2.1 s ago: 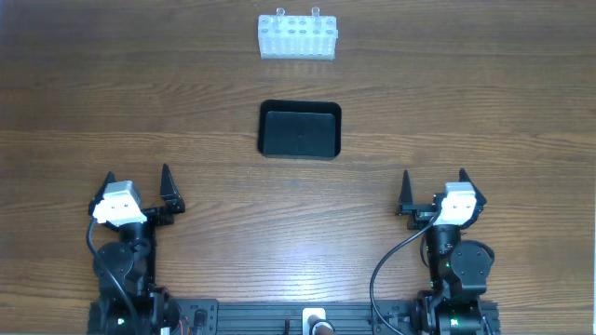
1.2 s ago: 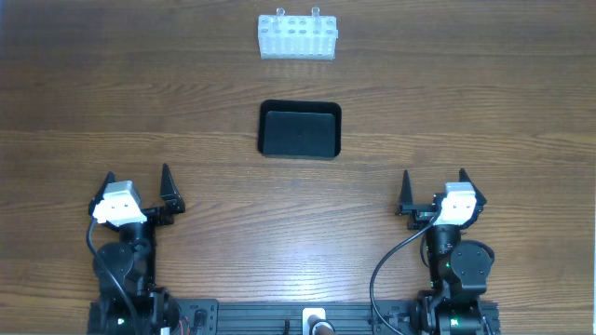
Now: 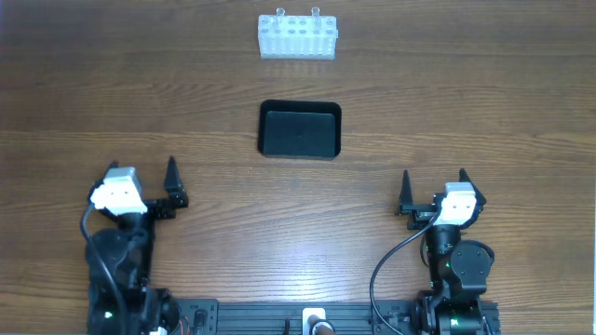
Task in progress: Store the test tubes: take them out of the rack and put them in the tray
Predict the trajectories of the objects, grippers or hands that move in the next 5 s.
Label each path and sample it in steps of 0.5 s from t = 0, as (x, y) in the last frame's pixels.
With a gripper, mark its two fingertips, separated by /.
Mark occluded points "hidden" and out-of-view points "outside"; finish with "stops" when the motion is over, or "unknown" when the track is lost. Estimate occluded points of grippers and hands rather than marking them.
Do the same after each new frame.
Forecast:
robot's left gripper: (119, 161)/(172, 156) (134, 99)/(194, 105) (205, 24)/(261, 33) (244, 17)/(290, 16) (257, 6)/(301, 9) (262, 10)/(302, 14) (261, 8)/(298, 12) (264, 15)/(298, 19) (267, 15)/(297, 19) (266, 14)/(297, 18) (272, 11)/(304, 15)

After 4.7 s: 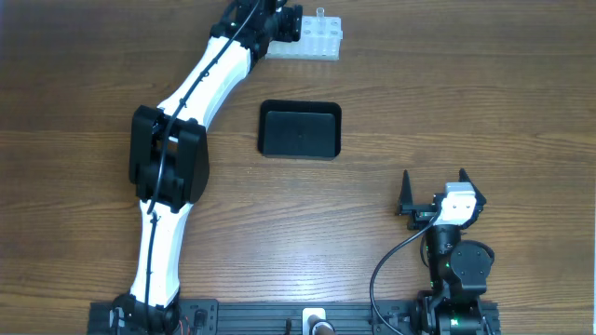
clear test tube: hidden hidden hidden hidden hidden hidden hidden hidden hidden (267, 31) (266, 81)
robot's left gripper: (267, 9)/(299, 13) (277, 12)/(306, 16) (277, 15)/(305, 19) (286, 18)/(296, 20) (288, 19)/(293, 19) (288, 20)/(292, 21) (282, 19)/(286, 20) (281, 20)/(285, 21) (279, 10)/(284, 11) outside (265, 65)/(269, 65)

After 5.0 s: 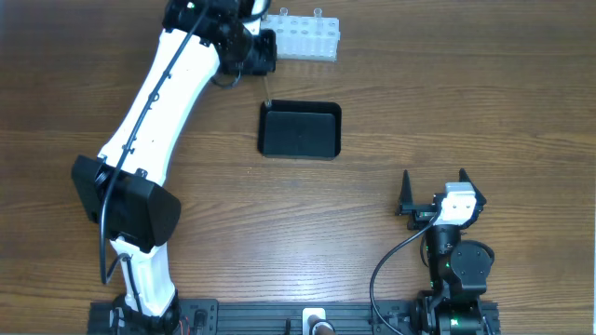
clear test tube: (266, 81) (271, 120) (274, 123) (278, 127) (282, 131) (294, 133) stops
robot's left gripper: (265, 65)/(269, 65) (274, 103)/(279, 104) (278, 108)/(283, 108) (281, 113)/(286, 113) (281, 116)/(291, 116) (288, 89)/(303, 89) (271, 7)/(303, 7) outside (267, 1)/(295, 4) (272, 1)/(299, 5) (273, 4)/(298, 7)

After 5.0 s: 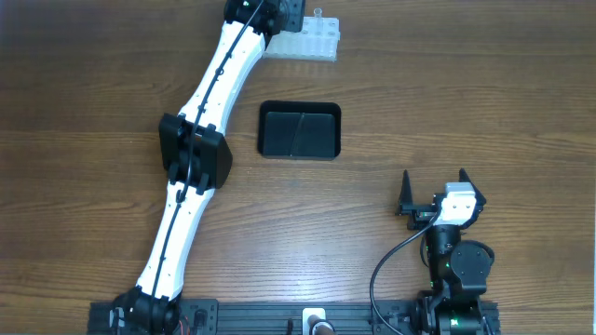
clear test tube: hidden hidden hidden (284, 21) (282, 39) (279, 67) (277, 96) (286, 114) (286, 122) (285, 125) (286, 129)
robot's left gripper: (273, 4)/(298, 7) (283, 5)/(288, 6) (284, 6)/(287, 6) (286, 2)/(290, 2) outside (270, 32)/(275, 32) (282, 74)/(287, 74) (291, 92)/(295, 93) (291, 101)/(295, 101) (291, 106)/(295, 106) (291, 107)/(295, 107)

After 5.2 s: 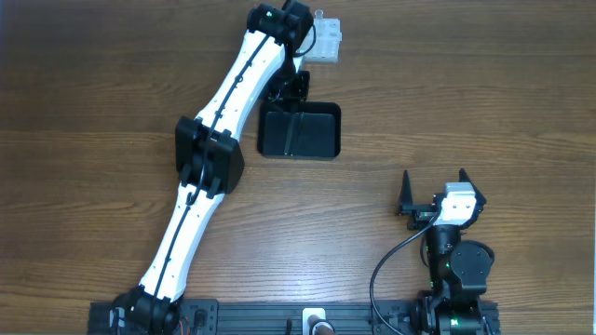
robot's left gripper: (289, 108)/(297, 109) (280, 88)/(300, 90) (223, 30)/(274, 32) (162, 76)/(224, 73) (92, 100)/(149, 91) (68, 145)/(126, 145) (115, 163)/(160, 156) (124, 172)/(172, 165) stops

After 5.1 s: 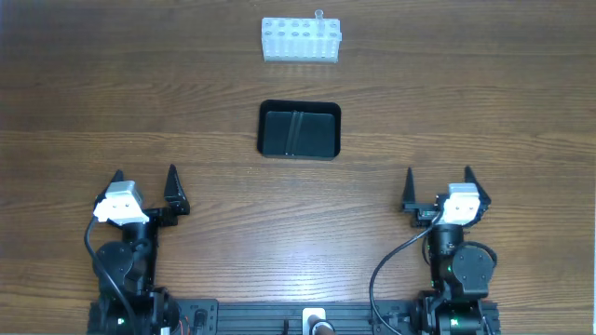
robot's right gripper: (412, 168)/(465, 167) (477, 156)/(548, 169) (515, 60)/outside (453, 24)/(520, 31) (343, 17)/(398, 18) outside/(377, 1) (304, 20)/(345, 16) (303, 16)/(339, 15) (308, 21)/(339, 20) (316, 21)/(335, 21) (325, 25)/(328, 25)

